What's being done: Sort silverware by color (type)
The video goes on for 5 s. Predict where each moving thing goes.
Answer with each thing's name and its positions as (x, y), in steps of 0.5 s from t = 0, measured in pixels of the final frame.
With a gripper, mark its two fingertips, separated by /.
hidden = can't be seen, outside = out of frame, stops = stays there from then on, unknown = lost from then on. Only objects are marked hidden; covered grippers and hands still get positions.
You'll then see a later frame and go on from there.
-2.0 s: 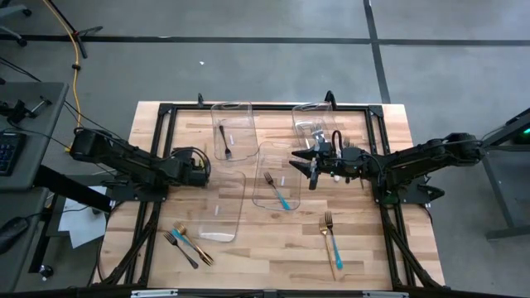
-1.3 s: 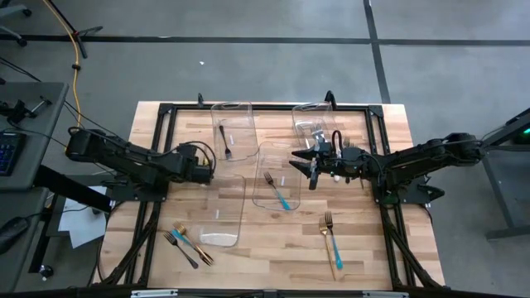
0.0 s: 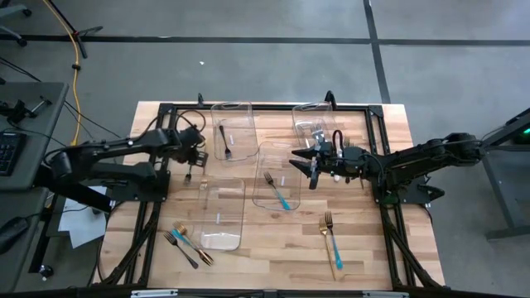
small black fork: (190, 166) (190, 166) (189, 166) (189, 167) (189, 167) hidden hidden (224, 142) (224, 147) (224, 147) (234, 128)
robot's left gripper: (189, 158)/(194, 159) (184, 163)/(189, 164) (186, 163)/(191, 165) (186, 168)/(188, 169) (186, 167)/(186, 167) (187, 148)/(187, 148) (198, 106)/(198, 106) (225, 142)/(225, 142) (225, 148)/(225, 148) (225, 148)/(225, 148) (234, 130)/(234, 130)

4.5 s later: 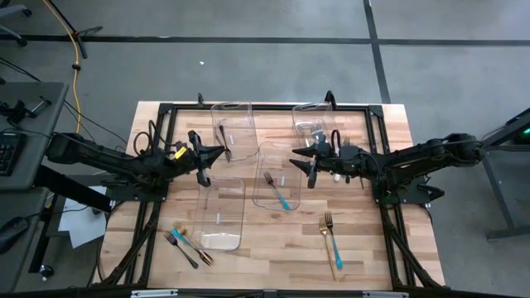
small black fork: (224, 147) (234, 128) (238, 137) stops
robot's left gripper: (225, 148)/(225, 148) (234, 130)/(234, 130) (241, 126)/(241, 126) (238, 133)/(239, 133) (238, 131)/(240, 132) (243, 136)/(244, 139) (233, 158)/(234, 161) stops

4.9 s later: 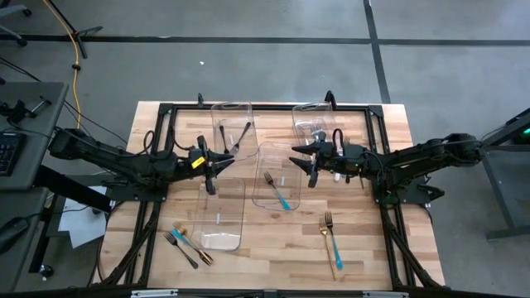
teal-handled fork: (334, 240) (334, 240) (334, 240) (334, 240) (334, 240) (334, 240) (334, 240) (334, 240) (335, 239) (339, 236) (349, 228)
robot's right gripper: (289, 158)/(292, 149) (289, 158)/(292, 149) (289, 158)/(292, 149) (289, 158)/(292, 149) (289, 159)/(291, 150) (302, 216)/(302, 207) (332, 231)/(340, 226) (326, 250)/(334, 245) (323, 246)/(330, 241) (325, 241)/(326, 241) (321, 243)/(321, 243)

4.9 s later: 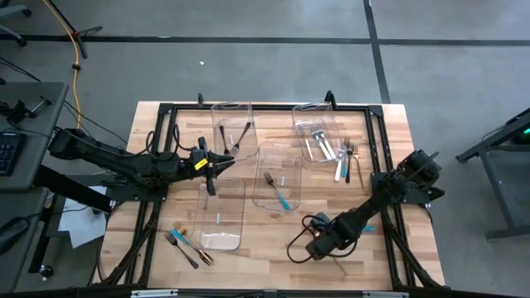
gold fork: (328, 247) (315, 248) (321, 220) (315, 194) (290, 171) (275, 172) (266, 177) (263, 179) (269, 179) stops
robot's left gripper: (234, 158)/(235, 161) (234, 158)/(235, 161) (232, 159)/(232, 162) (232, 159)/(232, 162) (236, 162)/(237, 165) (249, 167)/(249, 176) (262, 174)/(262, 187) (262, 170)/(262, 183) (262, 170)/(262, 183) (242, 157)/(244, 170) (230, 151)/(232, 163)
robot's right gripper: (323, 242)/(324, 242) (310, 244)/(310, 243) (321, 217)/(321, 217) (311, 191)/(311, 191) (289, 166)/(289, 166) (275, 171)/(275, 171) (260, 176)/(260, 175) (260, 171)/(260, 171) (260, 171)/(260, 171) (269, 173)/(269, 172) (277, 181)/(273, 172)

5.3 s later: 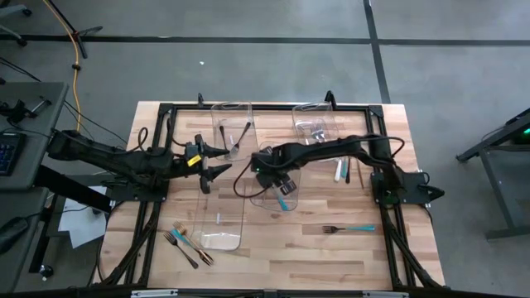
gold fork: (269, 179) (269, 179) (269, 178) (268, 176) hidden hidden hidden (291, 170) (282, 167) (265, 170) (253, 175)
robot's left gripper: (230, 152)/(232, 164) (230, 152)/(232, 164) (230, 152)/(232, 164) (230, 152)/(232, 164) (230, 152)/(232, 164) (230, 152)/(232, 164) (230, 152)/(232, 164) (230, 154)/(232, 165) (234, 156)/(236, 168) (242, 157)/(244, 169) (245, 158)/(247, 172)
robot's right gripper: (276, 179)/(271, 171) (275, 180)/(270, 174) (274, 179)/(272, 176) (274, 177)/(273, 176) (275, 176)/(275, 176) (281, 175)/(281, 175) (287, 169)/(287, 169) (292, 167)/(292, 166) (276, 163)/(276, 163) (263, 168)/(263, 168) (249, 173)/(249, 173)

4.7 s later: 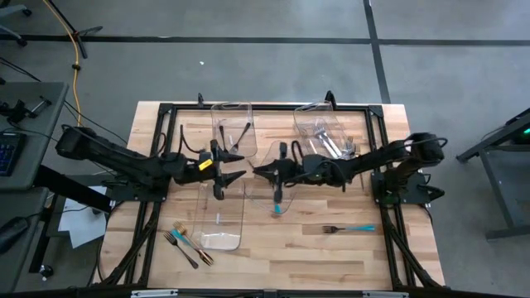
gold fork: (257, 172) (250, 176) (250, 176) (241, 172) (237, 173) (232, 174) (228, 175) (223, 194) (219, 213) stops
robot's left gripper: (245, 158)/(246, 171) (247, 163)/(248, 176) (251, 166)/(251, 176) (243, 165)/(243, 167) (232, 167)/(232, 169) (232, 168)/(232, 169) (230, 167)/(230, 168) (229, 182)/(229, 183) (224, 216)/(224, 217) stops
robot's right gripper: (254, 170)/(254, 170) (248, 175)/(248, 175) (248, 175)/(248, 174) (254, 171)/(255, 167) (278, 175)/(278, 170) (289, 181)/(290, 175) (307, 179)/(309, 175) (303, 184)/(303, 179) stops

